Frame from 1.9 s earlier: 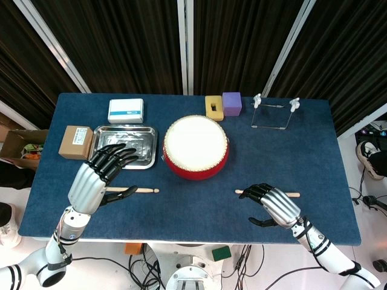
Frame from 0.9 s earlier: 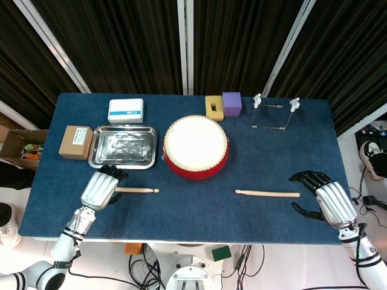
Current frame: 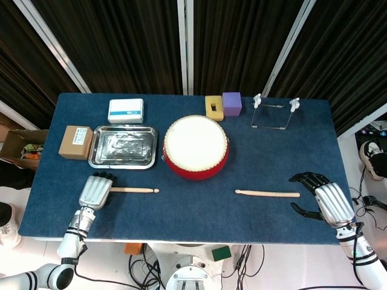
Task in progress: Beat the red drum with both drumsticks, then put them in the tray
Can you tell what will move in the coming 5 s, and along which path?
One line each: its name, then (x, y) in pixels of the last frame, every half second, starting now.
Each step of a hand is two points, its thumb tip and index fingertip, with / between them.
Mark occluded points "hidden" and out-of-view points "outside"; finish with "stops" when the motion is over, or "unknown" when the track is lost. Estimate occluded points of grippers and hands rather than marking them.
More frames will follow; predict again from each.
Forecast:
wooden drumstick: (127, 190) (127, 189) (131, 185) (144, 192) (151, 193) (149, 193) (148, 193) (146, 186) (142, 163) (146, 149) (150, 145)
wooden drumstick: (267, 193) (267, 193) (267, 193) (267, 193) (267, 193) (267, 193) (267, 193) (267, 186) (262, 169) (244, 144) (239, 143)
left robot hand: (111, 195)/(116, 180) (110, 193)/(114, 180) (115, 191)/(117, 182) (128, 196)/(129, 188) (134, 196)/(135, 188) (132, 197)/(134, 189) (131, 197)/(133, 189) (128, 190)/(130, 182) (125, 168)/(127, 160) (128, 154)/(130, 145) (133, 149)/(135, 141)
right robot hand: (291, 204)/(289, 180) (291, 204)/(289, 181) (294, 204)/(291, 184) (293, 202)/(292, 189) (285, 198)/(283, 186) (282, 198)/(279, 187) (282, 197)/(279, 187) (282, 192)/(280, 181) (279, 173)/(277, 163) (262, 148)/(259, 136) (257, 145)/(253, 133)

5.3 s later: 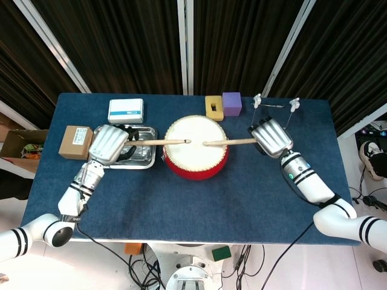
wooden drumstick: (153, 143) (156, 147) (141, 139) (122, 134) (120, 137) stops
wooden drumstick: (236, 142) (236, 140) (244, 140) (258, 136) (261, 144) (253, 150) (227, 147) (206, 145) (192, 143) (186, 142) (184, 142)
left robot hand: (135, 147)/(137, 138) (137, 151)/(140, 143) (122, 145)/(123, 136) (105, 141)/(106, 131) (105, 143)/(106, 133) (106, 145)/(110, 129) (112, 151)/(117, 129) (142, 156)/(147, 141) (161, 152)/(166, 138) (165, 149)/(169, 137) (166, 145)/(167, 137)
right robot hand: (255, 144)/(249, 132) (255, 143)/(249, 130) (262, 144)/(258, 132) (277, 142)/(276, 130) (279, 149)/(278, 137) (270, 155)/(267, 143) (248, 154)/(242, 139) (230, 154)/(221, 134) (213, 148)/(206, 131) (208, 147)/(201, 131) (205, 147)/(199, 131)

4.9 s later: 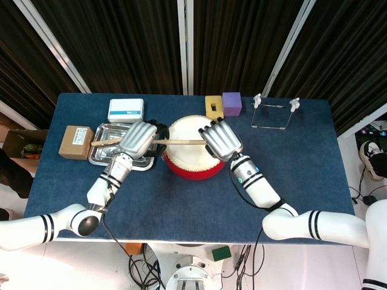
wooden drumstick: (122, 140) (122, 140) (122, 140) (122, 140) (122, 140) (122, 140) (122, 139) (122, 138) (121, 142) (121, 149) (122, 142)
wooden drumstick: (184, 142) (184, 142) (184, 143) (175, 140) (148, 130) (112, 121) (111, 127) (120, 133) (118, 135) (112, 138) (105, 140)
metal tray: (124, 146) (124, 146) (124, 146) (124, 146) (124, 146) (124, 146) (124, 146) (124, 146) (124, 146) (125, 143) (127, 139)
left robot hand: (166, 146)/(167, 137) (166, 145)/(168, 137) (164, 147)/(166, 138) (155, 144)/(158, 134) (136, 132)/(138, 121) (106, 125)/(108, 115) (107, 130)/(108, 121) (116, 137)/(117, 129) (119, 140)/(119, 131) (111, 139)/(112, 130) (91, 136)/(94, 128)
right robot hand: (206, 147)/(200, 131) (206, 149)/(199, 130) (210, 152)/(198, 123) (222, 150)/(208, 113) (246, 148)/(236, 109) (264, 153)/(258, 112) (273, 156)/(268, 116) (276, 159)/(272, 119) (278, 159)/(275, 120) stops

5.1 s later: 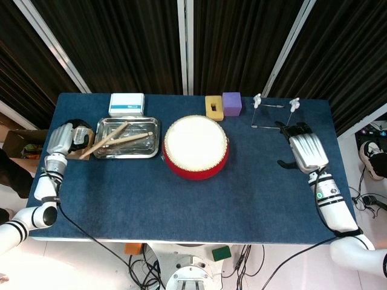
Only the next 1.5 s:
left robot hand: (87, 136)/(91, 128) (74, 137)/(74, 121) (57, 158)/(54, 138) (44, 182)/(40, 161)
right robot hand: (278, 161)/(275, 122) (286, 164)/(285, 125) (306, 175)/(311, 134) (323, 187)/(333, 146)

